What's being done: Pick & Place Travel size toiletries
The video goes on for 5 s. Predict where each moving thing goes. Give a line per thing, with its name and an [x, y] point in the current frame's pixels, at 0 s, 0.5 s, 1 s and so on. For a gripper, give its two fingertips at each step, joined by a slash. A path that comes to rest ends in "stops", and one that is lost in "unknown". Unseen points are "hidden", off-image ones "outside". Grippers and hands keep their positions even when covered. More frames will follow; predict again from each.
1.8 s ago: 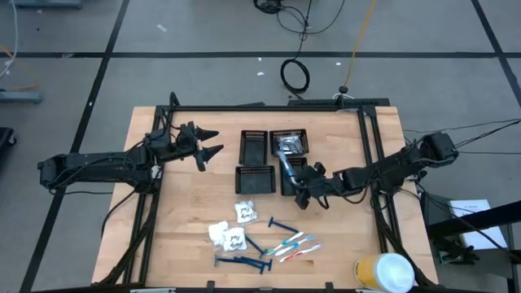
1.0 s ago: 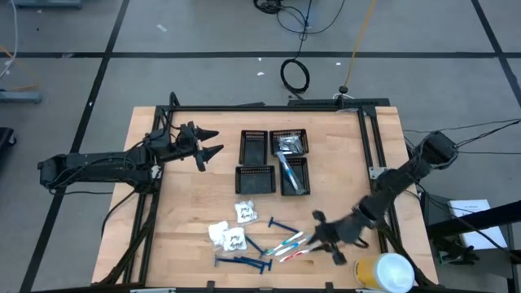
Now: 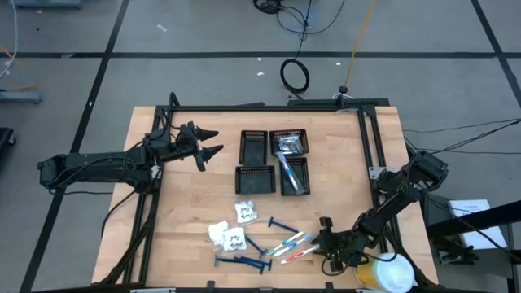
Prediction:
wrapped red toothbrush: [300, 254] [292, 226] [291, 179] stops
wrapped light blue toothbrush: [292, 246] [293, 246] [293, 246] [293, 246] [293, 246] [292, 247] [291, 247] [292, 248] [293, 250] [281, 226] [286, 179]
robot's right gripper: [314, 256]/[312, 247] [314, 255]/[313, 252] [299, 187]/[301, 185] [296, 181]/[300, 176] [290, 192]/[295, 183] [303, 240]/[300, 230] [304, 247]/[303, 239] [306, 250]/[305, 246] [307, 251]/[305, 247] [295, 237]/[295, 233] [293, 191]/[295, 188]

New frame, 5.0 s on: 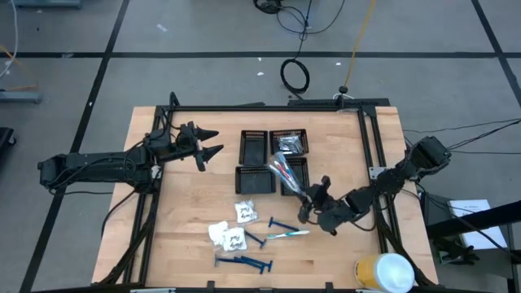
wrapped green toothbrush: [288, 234] [288, 234] [288, 234] [288, 234] [288, 234] [288, 235] [287, 245] [284, 233] stops
robot's right gripper: [293, 191]/[295, 188] [297, 184]/[302, 180] [289, 190]/[296, 181] [296, 235]/[294, 224] [304, 238]/[303, 229] [302, 235]/[301, 230] [301, 246]/[301, 246] [295, 229]/[295, 229] [288, 240]/[285, 230] [288, 233]/[285, 226] [288, 230]/[288, 230]

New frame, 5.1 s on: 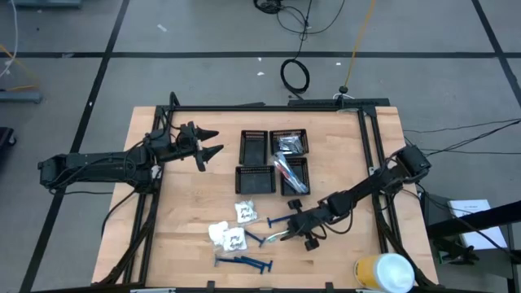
wrapped green toothbrush: [285, 233] [278, 191] [289, 173] [292, 167] [289, 170] [288, 171] [288, 172] [287, 174] stops
blue razor: [282, 219] [282, 219] [282, 219] [282, 219] [282, 219] [282, 219] [282, 219] [283, 220] [285, 220] [278, 207] [280, 184]
robot's left gripper: [220, 132]/[224, 144] [220, 132]/[224, 144] [220, 132]/[224, 144] [220, 132]/[224, 144] [220, 132]/[224, 145] [220, 132]/[224, 145] [220, 132]/[224, 144] [220, 132]/[224, 145] [220, 132]/[224, 144] [220, 132]/[224, 143] [245, 153]/[246, 169]
robot's right gripper: [287, 232]/[286, 231] [281, 194]/[281, 194] [298, 171]/[298, 171] [296, 168]/[297, 167] [289, 173]/[290, 172] [287, 175]/[291, 170] [284, 222]/[283, 214] [288, 221]/[286, 212] [289, 222]/[288, 221] [283, 212]/[283, 211] [283, 176]/[283, 174]

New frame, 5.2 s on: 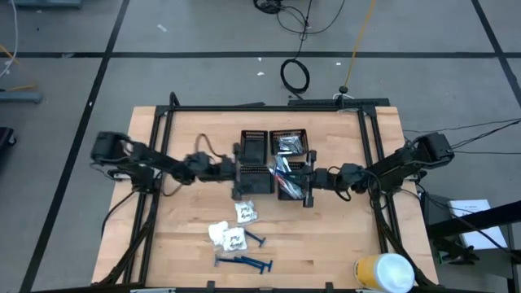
blue razor: [282, 173] [282, 173] [278, 172] [258, 150] [254, 147] [256, 150] stops
robot's left gripper: [264, 161]/[264, 179] [289, 167]/[289, 185] [288, 176]/[288, 177] [258, 140]/[259, 140] [257, 144]/[257, 145] [255, 141]/[260, 147] [251, 141]/[259, 151] [254, 139]/[260, 150] [256, 211]/[251, 224] [257, 232]/[254, 242] [257, 226]/[254, 236]
robot's right gripper: [283, 175]/[284, 174] [284, 176]/[284, 175] [283, 177]/[283, 175] [286, 177]/[289, 165] [288, 176]/[291, 165] [289, 176]/[291, 166] [289, 177]/[291, 166] [283, 212]/[281, 200] [281, 220]/[279, 208] stops

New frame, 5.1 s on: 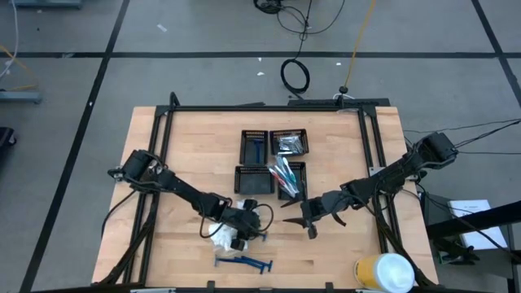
blue razor: [254, 233] [255, 234] [265, 206] [270, 195] [275, 186] [278, 187] [278, 188] [277, 186] [263, 169] [258, 166] [252, 162]
robot's left gripper: [257, 226]/[255, 235] [259, 237]/[259, 238] [272, 207]/[272, 208] [278, 183]/[278, 184] [279, 185]/[279, 185] [286, 188]/[286, 189] [286, 187]/[286, 188] [286, 182]/[285, 186] [265, 163]/[266, 166] [235, 151]/[237, 154] [234, 150]/[235, 153]
robot's right gripper: [282, 219]/[280, 207] [282, 219]/[280, 207] [278, 203]/[279, 191] [269, 187]/[272, 176] [269, 189]/[271, 177] [269, 190]/[271, 178] [270, 187]/[270, 182] [271, 187]/[271, 185] [271, 177]/[271, 176] [255, 159]/[256, 158] [253, 153]/[256, 148]

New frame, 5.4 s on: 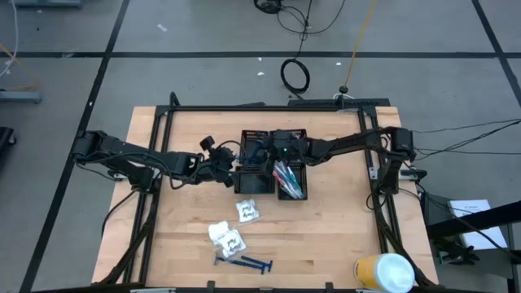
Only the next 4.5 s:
blue razor: [256, 262] [256, 262] [256, 262] [256, 262] [257, 258] [259, 251] [262, 241] [260, 237] [264, 239] [269, 239]
blue razor: [249, 265] [249, 265] [249, 265] [249, 265] [250, 261] [252, 255] [255, 251] stops
robot's left gripper: [234, 151]/[236, 154] [237, 161]/[239, 164] [244, 191]/[245, 194] [249, 252]/[248, 255] [249, 264]/[248, 268] [248, 250]/[247, 254] [250, 242]/[249, 252] [250, 242]/[249, 250] [249, 246]/[249, 247] [256, 244]/[256, 245]
robot's right gripper: [253, 154]/[257, 146] [256, 187]/[254, 178] [269, 234]/[265, 223] [273, 234]/[270, 224] [273, 230]/[271, 220] stops

